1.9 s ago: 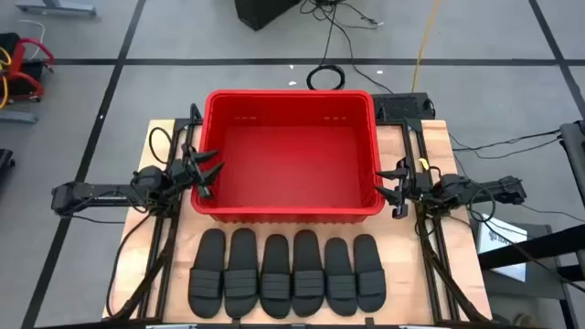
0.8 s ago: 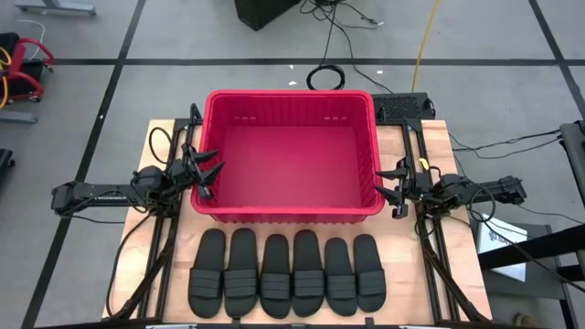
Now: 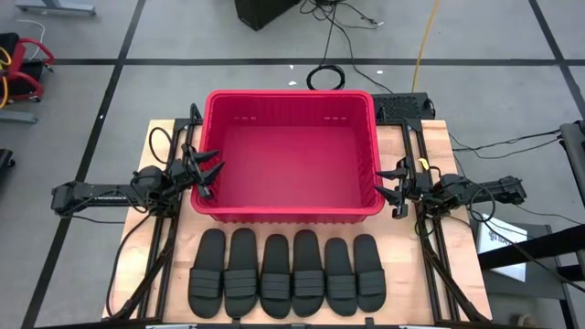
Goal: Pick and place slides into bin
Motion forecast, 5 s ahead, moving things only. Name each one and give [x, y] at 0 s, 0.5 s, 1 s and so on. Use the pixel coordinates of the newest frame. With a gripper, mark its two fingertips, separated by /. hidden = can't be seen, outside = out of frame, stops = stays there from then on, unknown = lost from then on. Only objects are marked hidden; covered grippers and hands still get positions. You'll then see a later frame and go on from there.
left gripper: [219, 151]/[225, 163] [219, 151]/[225, 163] [219, 151]/[225, 163] [219, 151]/[225, 163] [219, 151]/[225, 163] [219, 151]/[225, 163] [219, 151]/[225, 163] [219, 151]/[225, 163] [218, 150]/[223, 161] [212, 146]/[214, 154] [205, 142]/[206, 145]
right gripper: [376, 174]/[375, 187] [376, 174]/[375, 187] [376, 174]/[375, 187] [376, 174]/[375, 187] [376, 174]/[375, 187] [376, 174]/[375, 187] [376, 174]/[375, 187] [376, 174]/[375, 187] [376, 174]/[375, 187] [382, 170]/[381, 182] [411, 150]/[406, 157]

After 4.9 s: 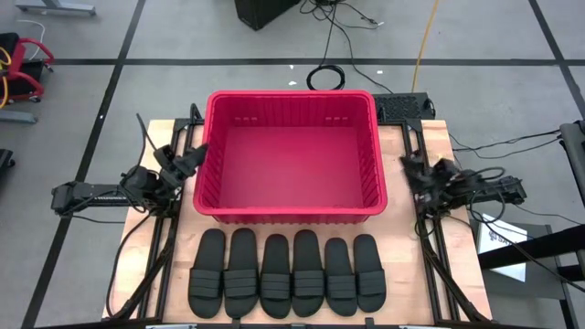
left gripper: [206, 143]/[207, 146] [200, 137]/[202, 139] [191, 124]/[194, 126] [162, 88]/[166, 89] [143, 54]/[148, 56] [140, 38]/[145, 40] [154, 36]/[158, 37] [175, 42]/[179, 45] stops
right gripper: [404, 154]/[400, 160] [441, 134]/[428, 146] [448, 126]/[432, 142] [476, 92]/[465, 107] [499, 61]/[489, 69] [463, 77]/[457, 84] [394, 126]/[393, 142] [381, 170]/[382, 185] [377, 195]/[379, 210] [372, 220]/[376, 236] [367, 245]/[373, 261]

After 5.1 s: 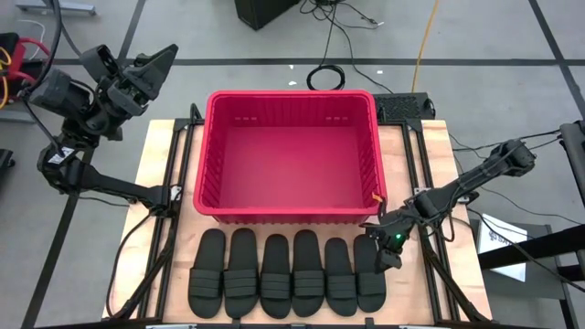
black slide sandal: [369, 273] [369, 273] [369, 273] [370, 274] [372, 275] [373, 276] [374, 277] [374, 282] [363, 283] [356, 261] [347, 223]
left gripper: [174, 45]/[177, 48] [178, 46]/[182, 48] [183, 46]/[186, 49] [182, 45]/[186, 48] [182, 45]/[186, 48] [182, 45]/[186, 48] [182, 45]/[186, 48] [187, 51]/[191, 55] [191, 57]/[194, 65] [188, 51]/[191, 58] [180, 43]/[184, 47]
right gripper: [368, 247]/[374, 262] [369, 250]/[378, 260] [371, 258]/[383, 262] [371, 263]/[385, 266] [371, 267]/[386, 270] [372, 270]/[385, 272] [375, 271]/[383, 272] [376, 273]/[382, 275] [369, 269]/[375, 272] [363, 247]/[367, 251] [352, 207]/[356, 212]

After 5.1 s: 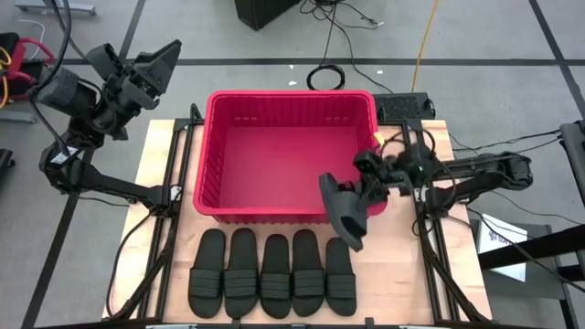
black slide sandal: [344, 211] [339, 161] [350, 84] [371, 37] [357, 67] [353, 113] [349, 131] [353, 157] [354, 174] [352, 182] [354, 188]
left gripper: [177, 40]/[181, 44] [177, 40]/[181, 43] [179, 39]/[183, 41] [184, 40]/[188, 44] [187, 41]/[191, 46] [189, 42]/[193, 48] [191, 44]/[194, 51] stops
right gripper: [348, 194]/[352, 199] [347, 149]/[350, 155] [362, 82]/[365, 88] [380, 47]/[383, 52] [367, 70]/[371, 75] [358, 110]/[364, 113] [353, 125]/[359, 128] [356, 154]/[363, 156] [356, 171]/[363, 172] [354, 178]/[360, 180] [355, 185]/[361, 187]

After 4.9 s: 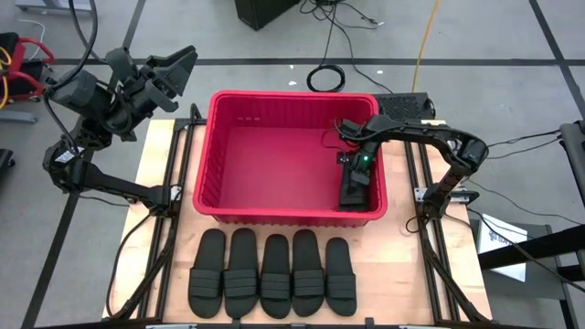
right gripper: [355, 185]/[361, 186] [354, 185]/[361, 187] [354, 185]/[362, 187] [351, 186]/[365, 190] [349, 186]/[365, 189] [334, 168]/[348, 172] [315, 145]/[328, 150] [297, 123]/[308, 128] [302, 115]/[311, 122] [313, 109]/[321, 119] [324, 104]/[331, 117]

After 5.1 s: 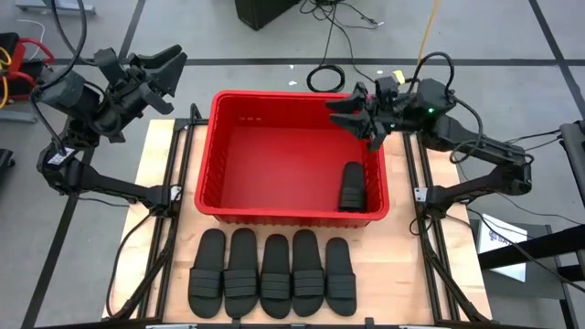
right gripper: [324, 104]/[329, 117] [327, 137]/[326, 150] [346, 161]/[342, 172] [346, 189]/[348, 201] [347, 217]/[353, 229] [342, 238]/[351, 249] [336, 249]/[348, 259] [338, 253]/[351, 262] [340, 255]/[354, 262] [341, 264]/[356, 270] [340, 271]/[355, 275]

